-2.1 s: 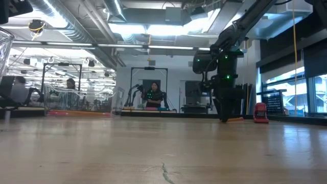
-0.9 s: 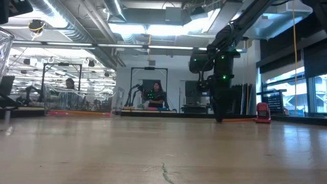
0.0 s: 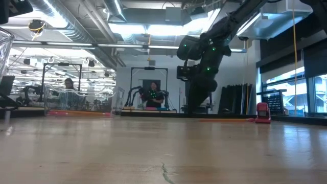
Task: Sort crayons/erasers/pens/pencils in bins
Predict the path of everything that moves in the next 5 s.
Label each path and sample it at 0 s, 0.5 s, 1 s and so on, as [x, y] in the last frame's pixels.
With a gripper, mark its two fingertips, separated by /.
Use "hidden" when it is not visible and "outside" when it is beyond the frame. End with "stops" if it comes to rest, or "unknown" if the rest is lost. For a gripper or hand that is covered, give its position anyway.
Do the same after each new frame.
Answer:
robot's left gripper: outside [1, 21]/outside [15, 22]/[6, 14] [27, 22]/[20, 15] [54, 24]/[51, 20] [64, 30]/[62, 26] stops
robot's right gripper: [188, 114]/[187, 114] [204, 97]/[204, 97] [230, 86]/[230, 86] [225, 89]/[226, 89] [213, 87]/[215, 87] [205, 86]/[208, 87] [206, 110]/[208, 108] [212, 121]/[211, 120] [213, 123]/[213, 123] [212, 123]/[212, 123] [202, 123]/[202, 123]

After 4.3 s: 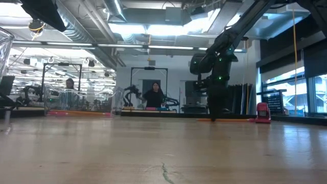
orange pencil with pink eraser: [225, 120] [223, 121] [221, 121] [218, 122] [218, 122] [218, 122] [218, 122] [218, 122] [217, 122] [216, 121] [213, 121]
robot's right gripper: [213, 124]/[213, 123] [208, 124]/[208, 124] [195, 120]/[195, 120] [203, 99]/[202, 99] [229, 82]/[229, 82] [249, 93]/[249, 94] [253, 109]/[249, 108] [247, 118]/[244, 116] [252, 128]/[248, 126] [250, 129]/[249, 129] [247, 128]/[247, 127]

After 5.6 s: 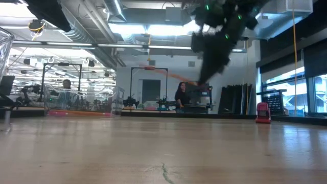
orange pencil with pink eraser: [170, 75] [128, 35] [100, 43] [92, 56] [92, 65] [85, 100] [80, 112] stops
robot's left gripper: [70, 30]/[68, 27] [66, 14]/[64, 8] [63, 3]/outside [68, 6]/[66, 2] [68, 6]/[67, 2] [68, 6]/[66, 2] [62, 8]/[59, 3] [66, 0]/[66, 0] outside outside [68, 8]/[68, 8]
robot's right gripper: [200, 89]/[200, 89] [148, 49]/[148, 49] [117, 57]/[117, 57] [111, 76]/[111, 76] [110, 83]/[111, 83] [109, 83]/[112, 83] [120, 65]/[121, 66] outside outside outside outside

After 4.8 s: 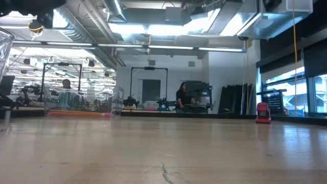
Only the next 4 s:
robot's left gripper: outside [72, 18]/[72, 18] [77, 33]/[77, 33] [81, 36]/[81, 36] stops
robot's right gripper: outside outside [278, 11]/[278, 11] [283, 28]/[282, 28] [280, 35]/[280, 35] stops

